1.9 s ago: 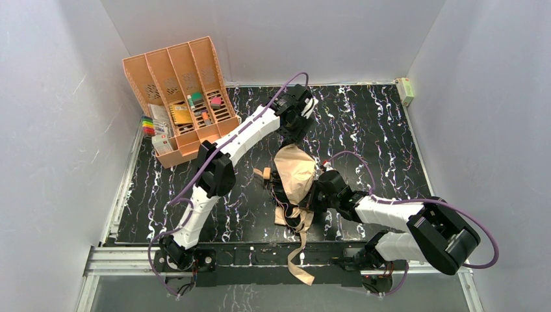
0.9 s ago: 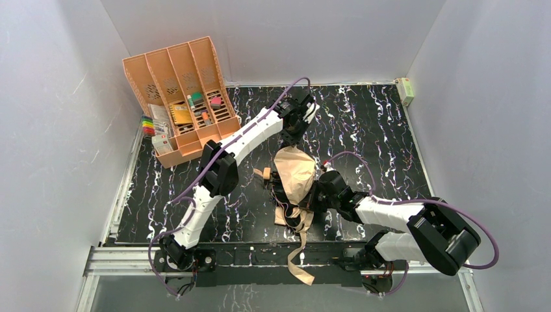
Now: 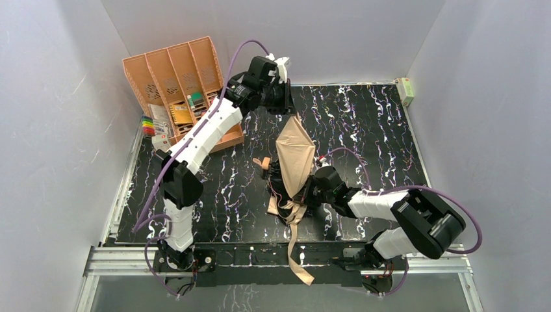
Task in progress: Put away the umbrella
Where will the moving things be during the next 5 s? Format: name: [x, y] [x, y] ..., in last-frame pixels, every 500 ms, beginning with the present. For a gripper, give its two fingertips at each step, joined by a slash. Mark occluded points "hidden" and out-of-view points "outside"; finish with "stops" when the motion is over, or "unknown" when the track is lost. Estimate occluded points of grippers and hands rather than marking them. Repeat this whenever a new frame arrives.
beige and black folding umbrella: [290, 178] [288, 187] stops
robot's left gripper: [296, 111]/[296, 111] [291, 135]/[291, 135] [289, 192]/[289, 192] [282, 206]/[282, 206] [279, 205]/[279, 205] [282, 199]/[282, 199] [282, 199]/[282, 199] [284, 185]/[284, 185] [284, 178]/[284, 178] stops
robot's right gripper: [294, 199]/[294, 199] [288, 198]/[288, 198] [287, 198]/[287, 198] [292, 201]/[292, 201] [296, 199]/[297, 199] [291, 195]/[293, 195] [288, 191]/[290, 191] [293, 196]/[293, 196] [294, 188]/[294, 188] [285, 186]/[285, 186] [288, 202]/[288, 202]

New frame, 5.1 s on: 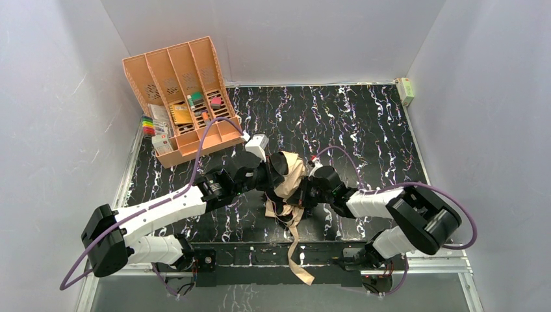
beige and black folding umbrella: [286, 190] [285, 188] [285, 189] [285, 191] [285, 191] [285, 191] [285, 191] [285, 191] [283, 187] [277, 178] [274, 175]
robot's left gripper: [284, 178]/[284, 178] [275, 130]/[278, 130] [280, 125]/[298, 125] [282, 165]/[298, 165] [283, 164]/[296, 164] [286, 159]/[296, 157] [289, 159]/[297, 157] [289, 165]/[295, 163] [281, 148]/[281, 148] [269, 126]/[269, 126] [266, 118]/[266, 118]

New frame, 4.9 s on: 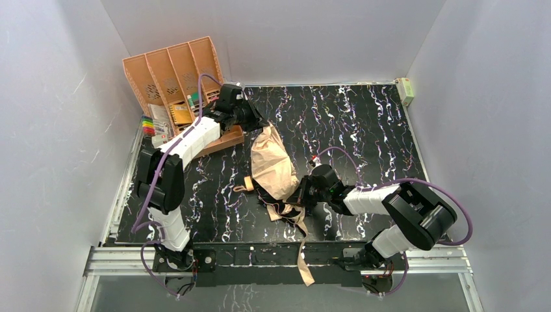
beige and black folding umbrella: [275, 175] [272, 173] [271, 172] [270, 172] [274, 181] [279, 191] [281, 193] stops
robot's left gripper: [268, 123]/[268, 123] [259, 120]/[259, 120] [255, 113]/[255, 113] [249, 114]/[249, 114] [259, 126]/[259, 126] [280, 179]/[280, 179] [283, 202]/[283, 202] [284, 204]/[284, 204] [285, 205]/[285, 205] [278, 206]/[286, 207] [252, 145]/[273, 151]
robot's right gripper: [289, 201]/[289, 201] [288, 201]/[288, 201] [287, 200]/[287, 200] [287, 200]/[287, 200] [286, 200]/[286, 200] [286, 200]/[286, 200] [290, 202]/[290, 202] [290, 190]/[290, 190] [278, 190]/[278, 190] [277, 194]/[277, 194] [281, 196]/[281, 196]

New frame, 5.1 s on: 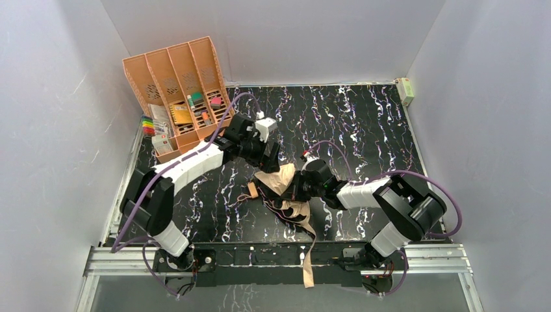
robot's left gripper: [263, 159]/[279, 169] [268, 170]/[280, 182] [265, 183]/[276, 196] [269, 187]/[274, 193] [271, 189]/[274, 193] [272, 188]/[273, 193] [271, 180]/[271, 185] [272, 179]/[272, 184] [272, 179]/[272, 184] [271, 178]/[271, 183] [263, 160]/[267, 172]
robot's right gripper: [283, 196]/[283, 196] [283, 197]/[283, 197] [283, 197]/[283, 197] [284, 198]/[284, 198] [297, 200]/[300, 200] [306, 170]/[322, 169] [298, 166]/[314, 158] [289, 176]/[300, 166] [286, 187]/[296, 178] [291, 188]/[294, 185] [290, 179]/[293, 176]

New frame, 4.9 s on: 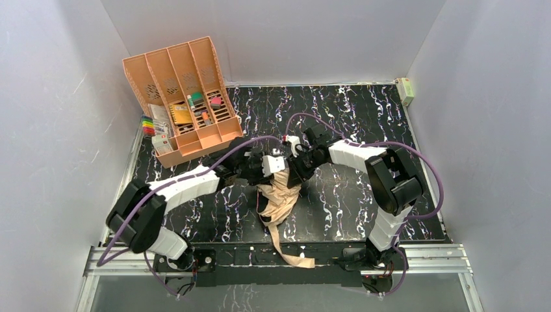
robot's left gripper: [269, 168]/[270, 177] [252, 152]/[259, 166] [251, 160]/[257, 175] [256, 170]/[261, 188] [263, 169]/[266, 187] [266, 177]/[267, 194] [267, 185]/[268, 198] [271, 190]/[271, 196] [269, 187]/[269, 194] [269, 184]/[269, 191] [269, 179]/[269, 186]
robot's right gripper: [289, 185]/[292, 183] [288, 179]/[292, 175] [284, 186]/[286, 179] [283, 190]/[284, 183] [284, 191]/[285, 185] [285, 191]/[285, 185] [286, 192]/[286, 185] [290, 198]/[291, 187] [294, 194]/[304, 174] [296, 170]/[309, 158] [294, 174]/[308, 167]

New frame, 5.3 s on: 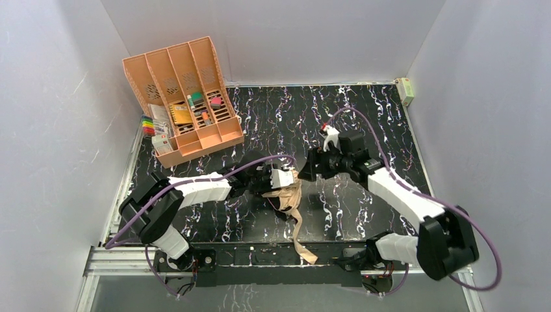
beige and black folding umbrella: [283, 193] [281, 185] [280, 181] [278, 177] [279, 177] [279, 179] [280, 181] [280, 182] [281, 184] [284, 186] [285, 187]
robot's left gripper: [269, 177]/[270, 184] [265, 170]/[267, 177] [263, 167]/[266, 174] [262, 163]/[265, 170] [265, 163]/[268, 169] [265, 165]/[267, 172] [264, 167]/[266, 173] [264, 167]/[266, 174] [266, 168]/[267, 175] [271, 170]/[272, 177] [271, 171]/[272, 178]
robot's right gripper: [298, 175]/[314, 171] [299, 204]/[312, 205] [291, 214]/[305, 212] [300, 219]/[300, 219] [296, 227]/[296, 227] [294, 229]/[294, 229] [297, 244]/[305, 233] [294, 219]/[314, 210] [304, 190]/[324, 186] [290, 161]/[304, 149] [282, 162]/[290, 147]

